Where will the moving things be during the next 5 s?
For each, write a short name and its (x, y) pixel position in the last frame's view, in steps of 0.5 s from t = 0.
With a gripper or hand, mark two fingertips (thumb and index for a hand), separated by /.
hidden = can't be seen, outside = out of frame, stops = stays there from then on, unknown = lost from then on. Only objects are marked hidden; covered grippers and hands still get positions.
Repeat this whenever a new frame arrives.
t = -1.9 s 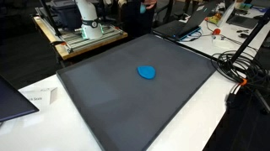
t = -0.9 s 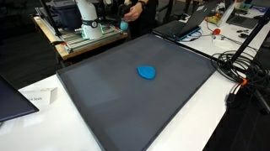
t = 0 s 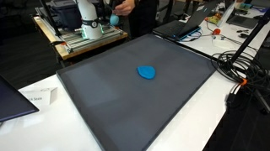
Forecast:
light blue spoon: (114, 18) (114, 14) (114, 13) (117, 11) (131, 7) (138, 6) (143, 9) (157, 24) (164, 40) (164, 53) (163, 57)
hand: (116, 8)/(113, 12) (115, 2)/(112, 6) (116, 2)/(113, 6) (134, 11)/(132, 15) (148, 10)/(149, 14) (150, 6)/(151, 10) (150, 3)/(150, 7) outside (154, 5)/(154, 9) (154, 5)/(155, 9) outside
gripper: outside outside outside outside outside outside outside (155, 10)/(160, 8) (162, 26)/(169, 24) (163, 39)/(169, 38) (161, 45)/(167, 44)

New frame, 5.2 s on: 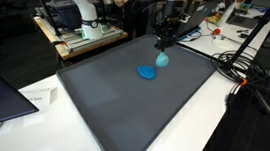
light blue spoon: (162, 58) (163, 60) (163, 62) (160, 67) (160, 65) (161, 64) (159, 62) (159, 63) (157, 68) (156, 69) (154, 70)
gripper: (161, 45)/(167, 44) (161, 45)/(167, 44) (161, 49)/(167, 48) (158, 55)/(165, 53) (158, 55)/(164, 53) (158, 53)/(165, 50) (155, 51)/(162, 48) (153, 54)/(161, 49) (148, 62)/(156, 56) (149, 63)/(157, 58) (144, 66)/(152, 61)

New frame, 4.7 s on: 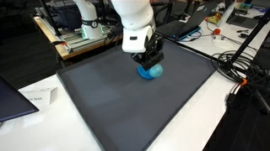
light blue spoon: (156, 70) (153, 70) (151, 70) (148, 65) (146, 60) (144, 58) (147, 58) (147, 58) (150, 58) (153, 58) (152, 59)
gripper: (147, 64)/(155, 59) (141, 67)/(149, 62) (139, 68)/(147, 63) (136, 63)/(143, 57) (133, 57)/(140, 50) (133, 52)/(139, 46) (137, 50)/(143, 45) (138, 49)/(143, 44) (143, 48)/(149, 43) (146, 47)/(151, 43) (140, 50)/(146, 47)

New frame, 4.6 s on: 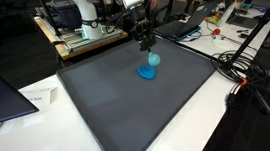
light blue spoon: (154, 58) (152, 59) (150, 61) (151, 61) (154, 57) (158, 55) (160, 54) (162, 53) (163, 55) (163, 57) (158, 56)
gripper: (145, 47)/(150, 44) (139, 50)/(145, 47) (142, 48)/(148, 46) (144, 49)/(149, 46) (151, 46)/(156, 45) (155, 40)/(160, 40) (159, 36)/(165, 37) (163, 40)/(169, 40) (164, 42)/(170, 43) stops

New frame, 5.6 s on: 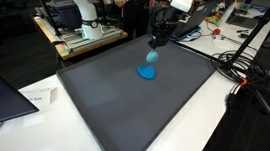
light blue spoon: (152, 55) (149, 54) (146, 56) (144, 58) (143, 61) (144, 63) (144, 66) (144, 68) stops
gripper: (154, 43)/(160, 43) (151, 42)/(157, 41) (148, 44)/(154, 43) (145, 48)/(152, 46) (145, 51)/(151, 50) (145, 54)/(152, 53) (145, 58)/(151, 56) (146, 60)/(153, 58) (147, 62)/(154, 60) stops

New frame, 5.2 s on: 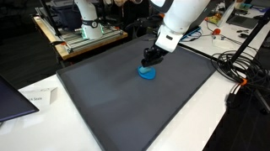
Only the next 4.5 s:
light blue spoon: (145, 69) (145, 69) (144, 69) (143, 68) (143, 69) (142, 69) (142, 69) (143, 68) (146, 65) (148, 61)
gripper: (147, 63)/(154, 61) (146, 63)/(153, 61) (146, 63)/(153, 62) (144, 60)/(151, 59) (142, 62)/(150, 60) (141, 62)/(149, 60) (142, 62)/(149, 60) (142, 62)/(149, 60) (146, 57)/(153, 55) (148, 51)/(156, 49)

